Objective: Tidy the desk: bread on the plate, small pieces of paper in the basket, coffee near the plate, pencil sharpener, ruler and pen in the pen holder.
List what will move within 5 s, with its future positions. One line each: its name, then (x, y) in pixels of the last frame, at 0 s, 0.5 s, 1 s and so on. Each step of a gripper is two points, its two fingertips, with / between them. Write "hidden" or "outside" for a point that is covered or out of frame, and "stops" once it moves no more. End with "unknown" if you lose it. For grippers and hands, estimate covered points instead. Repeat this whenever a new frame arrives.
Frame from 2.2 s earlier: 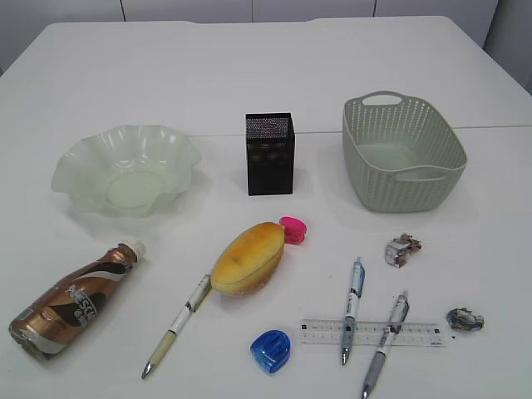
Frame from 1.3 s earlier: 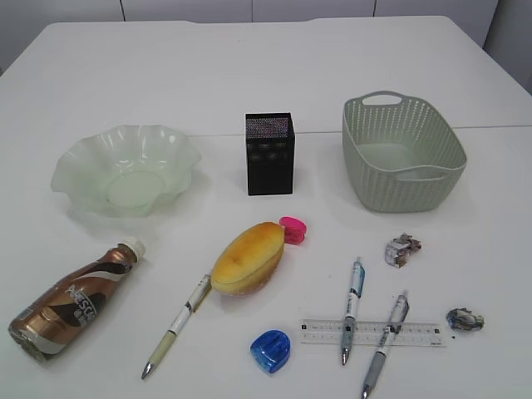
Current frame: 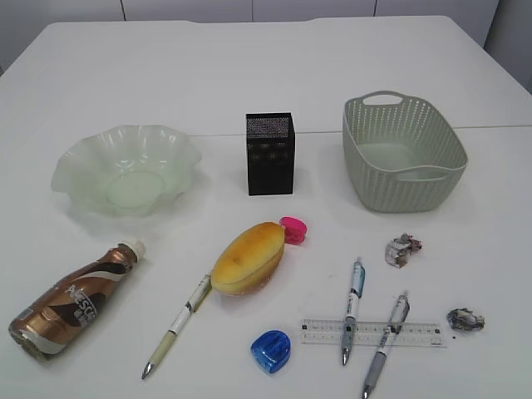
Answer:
golden bread roll: (248, 259) (248, 259) (248, 259) (248, 259) (248, 259) (248, 259) (248, 259) (249, 261) (251, 264) (253, 268) (248, 233)
robot's left gripper: outside outside (37, 61)/(73, 69) (119, 153)/(158, 168) (193, 188)/(232, 207) (237, 200)/(274, 219) (237, 226)/(272, 246) (247, 251)/(281, 274) (252, 256)/(272, 270) (255, 259)/(274, 270) (252, 224)/(272, 234)

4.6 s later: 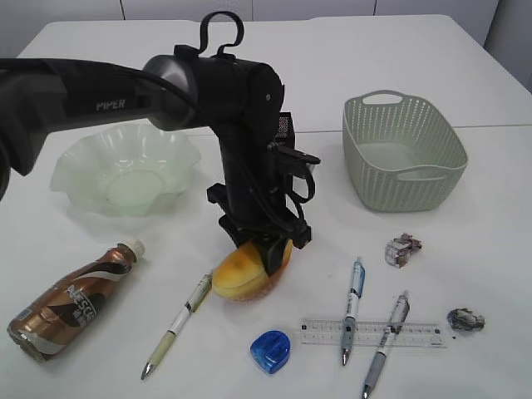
golden bread roll: (252, 266) (247, 220) (174, 166) (134, 139) (128, 153) (126, 169) (130, 165) stops
robot's left gripper: (254, 257)/(272, 268) (250, 211)/(270, 221) (185, 150)/(207, 155) (122, 127)/(145, 128) (125, 155)/(146, 156) (120, 165)/(147, 165) (107, 162)/(147, 163) (99, 130)/(140, 131) (85, 94)/(126, 93) outside/(38, 124) outside
robot's right gripper: outside outside outside outside outside outside outside outside outside outside (527, 261)/outside

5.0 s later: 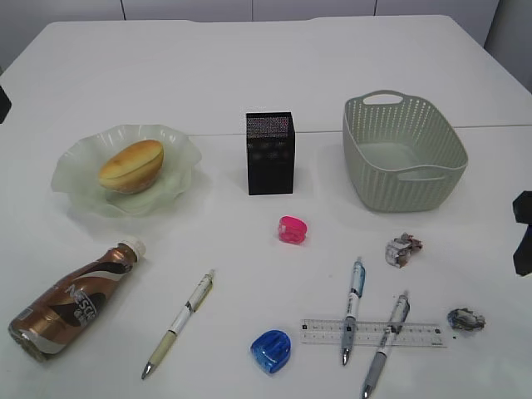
robot's right gripper: (524, 266)/outside (478, 298)/(522, 305) (465, 302)/(508, 306) (462, 298)/(504, 296) (461, 314)/(503, 310) (457, 308)/(498, 305) (455, 326)/(495, 322) (451, 320)/(491, 316) (453, 320)/(493, 315) (453, 324)/(493, 320) (453, 327)/(493, 322)

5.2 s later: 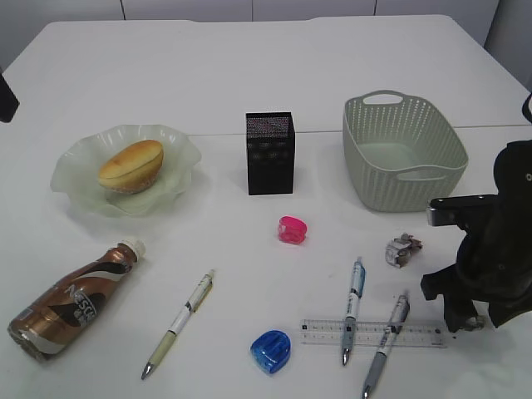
dark crumpled paper ball: (465, 320) (465, 326) (466, 328) (480, 335) (482, 276) (451, 166) (422, 112) (402, 122) (370, 158) (365, 159) (365, 159)
robot's left gripper: outside/(4, 113) outside/(5, 113) outside/(4, 113) outside/(4, 113) outside/(5, 113) outside/(9, 113) outside/(11, 112) outside/(19, 110) stops
robot's right gripper: (453, 327)/(493, 322) (456, 329)/(478, 328) (462, 329)/(469, 329) (473, 334)/(478, 334) (478, 289)/(484, 289) (449, 146)/(454, 145) (411, 105)/(415, 104) (403, 113)/(411, 112) (394, 113)/(422, 109) (417, 103)/(440, 102) (426, 131)/(449, 132)

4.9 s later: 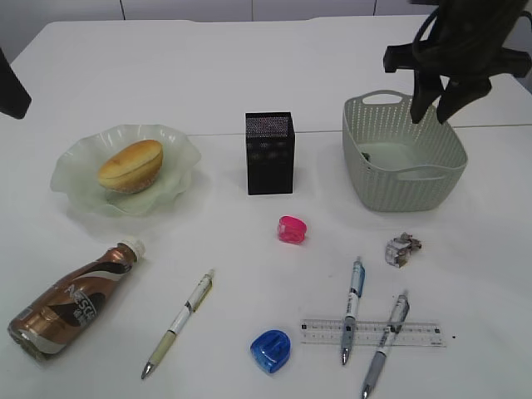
robot's right gripper: (418, 119)/(441, 119) (452, 218)/(477, 218) (444, 206)/(469, 207) (410, 197)/(456, 200) (396, 242)/(438, 245) (379, 236)/(417, 240) (383, 236)/(421, 238) (383, 246)/(421, 248) (383, 249)/(418, 252) (393, 255)/(408, 256) (404, 258)/(405, 258)

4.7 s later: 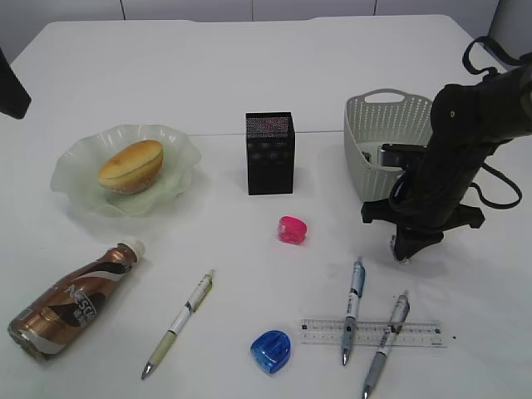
light crumpled paper ball: (402, 249) (403, 245) (404, 241) (404, 233) (405, 223) (406, 210) (409, 192) (414, 168) (422, 140) hidden hidden
robot's right gripper: (402, 256)/(403, 256) (404, 251)/(405, 251) (404, 246)/(405, 246) (405, 246)/(405, 246) (406, 244)/(407, 244) (404, 209)/(405, 209) (406, 200)/(407, 200) (411, 155)/(412, 155) (424, 130)/(425, 130) (409, 129)/(431, 126) (405, 132)/(440, 126)

